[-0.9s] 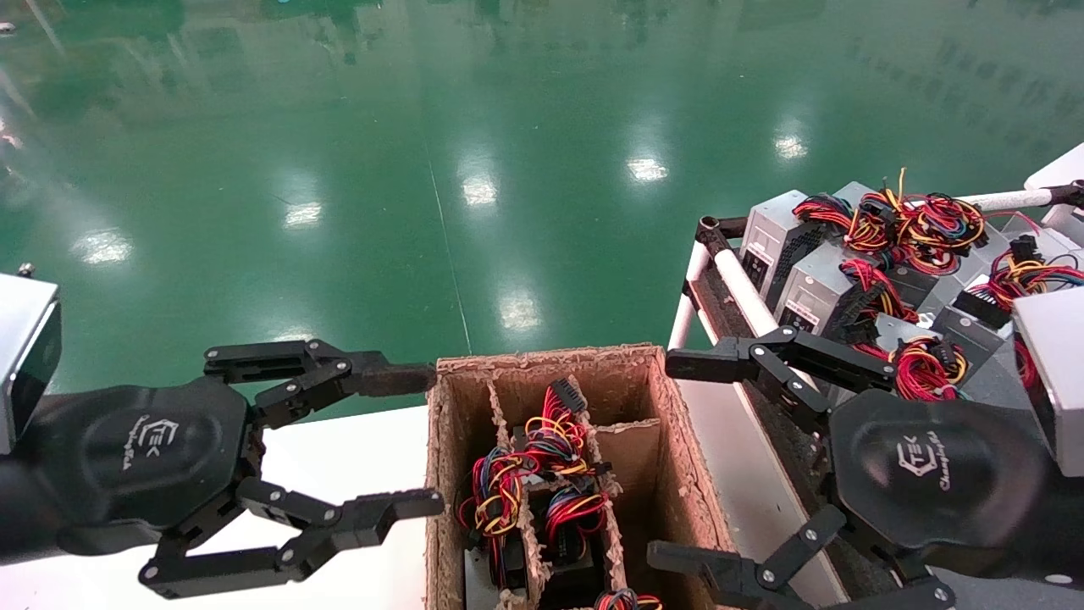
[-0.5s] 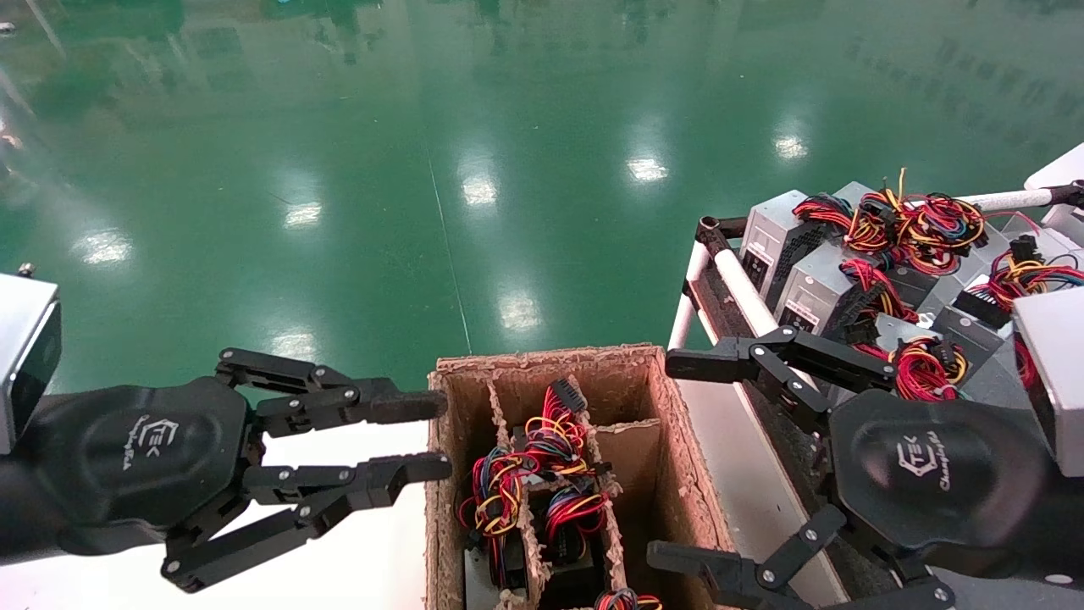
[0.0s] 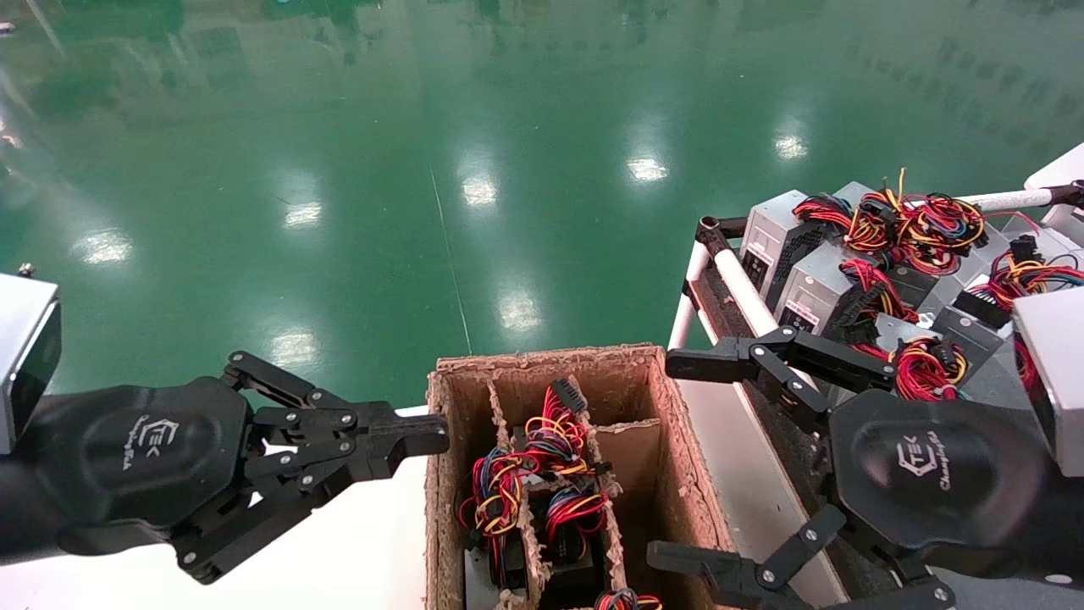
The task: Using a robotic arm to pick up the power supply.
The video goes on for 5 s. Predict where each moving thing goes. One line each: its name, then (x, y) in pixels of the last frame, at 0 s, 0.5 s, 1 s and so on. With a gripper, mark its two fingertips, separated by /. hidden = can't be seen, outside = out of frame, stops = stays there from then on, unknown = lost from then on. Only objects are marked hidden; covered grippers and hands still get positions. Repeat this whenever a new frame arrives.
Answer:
grey power supply with bundled cables: (623, 605) (623, 605) (623, 605) (623, 605) (623, 605) (623, 605) (623, 605) (610, 604) (589, 603) (592, 542) (678, 360)
robot's left gripper: (449, 448)/(449, 425) (450, 441)/(450, 431) (448, 458)/(448, 416) (435, 500)/(436, 383) (417, 534)/(421, 361) (410, 543)/(416, 356) stops
robot's right gripper: (655, 551)/(664, 399) (656, 552)/(665, 400) outside/(669, 476) outside/(648, 575) outside/(628, 582) outside/(620, 604) outside outside outside (635, 483)/(636, 469) (779, 166)/(782, 157)

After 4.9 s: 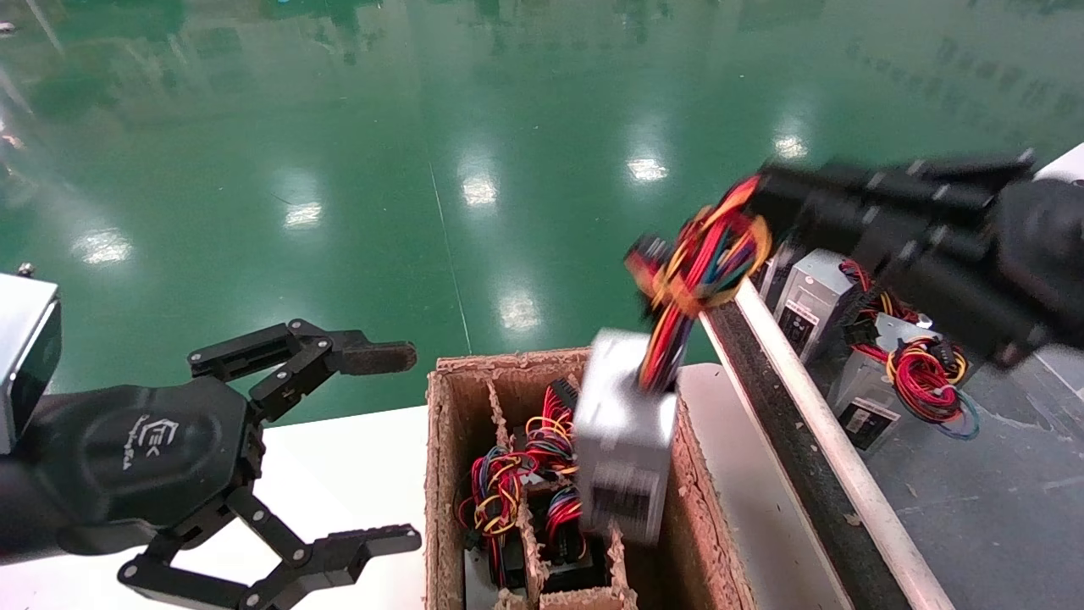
grey power supply with bundled cables: (644, 393) (813, 227) (942, 207) (1070, 186) (1054, 230) (1026, 237) (993, 244) (972, 256) (972, 259) (973, 264) (976, 273)
robot's right gripper: (740, 233)/(743, 223) outside outside outside outside outside (1074, 89)/(1082, 88) (1050, 128)/(1057, 128) (1061, 149)/(1068, 148) (1054, 145)/(1065, 143) (1063, 104)/outside

